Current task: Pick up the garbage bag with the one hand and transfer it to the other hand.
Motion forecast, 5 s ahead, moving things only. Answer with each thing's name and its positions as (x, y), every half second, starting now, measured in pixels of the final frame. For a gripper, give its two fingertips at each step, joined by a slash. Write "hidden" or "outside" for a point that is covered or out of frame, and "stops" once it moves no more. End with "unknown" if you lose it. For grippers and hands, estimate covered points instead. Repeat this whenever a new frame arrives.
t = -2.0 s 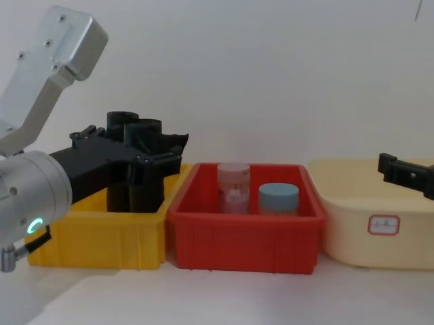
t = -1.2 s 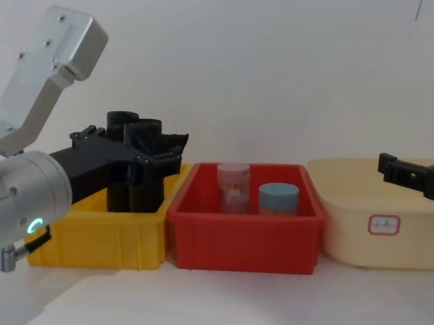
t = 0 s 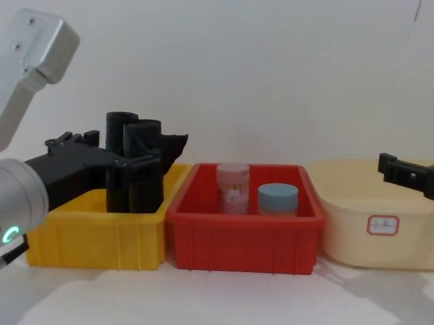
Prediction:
black garbage bag roll: (147, 183) (147, 183) (147, 183) (147, 183) (146, 183) (143, 175) (143, 134) (171, 82) (233, 66) (291, 71) (337, 75)
robot's left gripper: (103, 135)/(161, 155) (86, 140)/(144, 154) (98, 137)/(152, 147) (112, 136)/(163, 143) (126, 140)/(169, 144) (138, 135)/(162, 137) (134, 91)/(159, 94) (162, 28)/(186, 33) (234, 19)/(257, 23) (289, 26)/(311, 28) (334, 27)/(358, 26)

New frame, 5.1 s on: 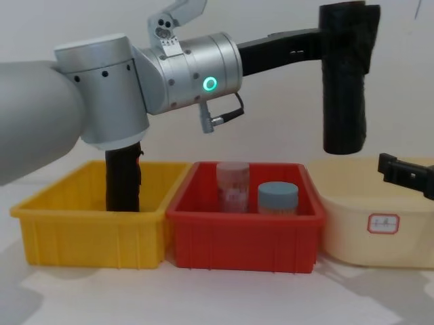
black garbage bag roll: (346, 76) (365, 82) (368, 85) (369, 86) (370, 87) (370, 87) (369, 87) (366, 87) (380, 87) (401, 88) (422, 89)
robot's left gripper: (342, 28)/(367, 27) (360, 33)/(386, 32) (364, 36)/(390, 34) (364, 37)/(391, 35) (365, 37)/(391, 36) (365, 37)/(391, 36) (365, 37)/(391, 36) (365, 37)/(391, 36) (358, 37)/(400, 35) (353, 38)/(405, 35) (352, 38)/(405, 35)
robot's right gripper: (380, 155)/outside (380, 155)/outside (376, 152)/outside (353, 147)/(413, 138) (339, 145)/(397, 137) (334, 133)/(392, 125) (327, 129)/(375, 122) (331, 127)/(362, 122) (330, 127)/(360, 122) (338, 126)/(369, 121) (390, 123)/(420, 119)

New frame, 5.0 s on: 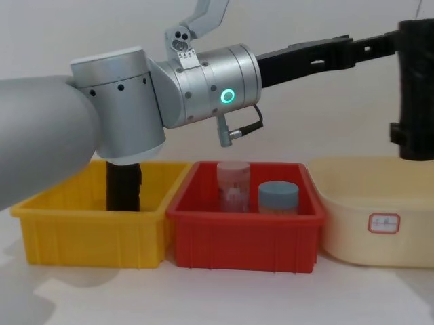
black garbage bag roll: (422, 89) hidden hidden (427, 162) (412, 200) (408, 202) stops
robot's left gripper: (352, 38)/(405, 35) (353, 38)/(405, 35) (353, 38)/(405, 35) (353, 38)/(405, 35) (345, 37)/(397, 35) (298, 34)/(351, 36) (236, 35)/(291, 39) (160, 49)/(218, 55) (92, 64)/(155, 71) (68, 68)/(133, 75) (60, 69)/(127, 77)
robot's right gripper: (390, 123)/(420, 119) outside outside outside outside outside (392, 151)/outside (361, 154)/(415, 146) (320, 166)/(371, 152) (291, 178)/(338, 162) (272, 180)/(318, 165)

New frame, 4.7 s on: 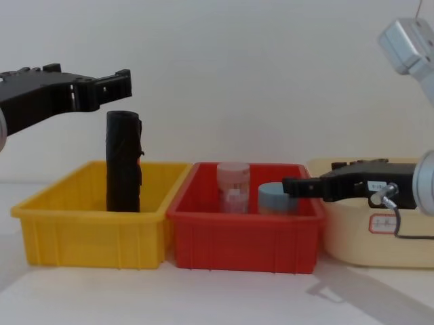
jar with blue lid: (278, 214) (278, 214) (278, 214) (277, 214) (276, 214) (276, 213) (285, 199) (294, 180) hidden hidden hidden
red plastic bin: (246, 218) (246, 218) (246, 218) (246, 218) (246, 218) (246, 218) (248, 218) (251, 218) (253, 218) stops
robot's right gripper: (283, 180)/(330, 164) (267, 181)/(312, 166) (255, 188)/(300, 172) (245, 195)/(290, 180) (243, 198)/(288, 184) (248, 195)/(286, 185) (261, 186)/(290, 179) (291, 123)/(322, 122) (355, 75)/(387, 77) (389, 90)/outside (390, 105)/outside

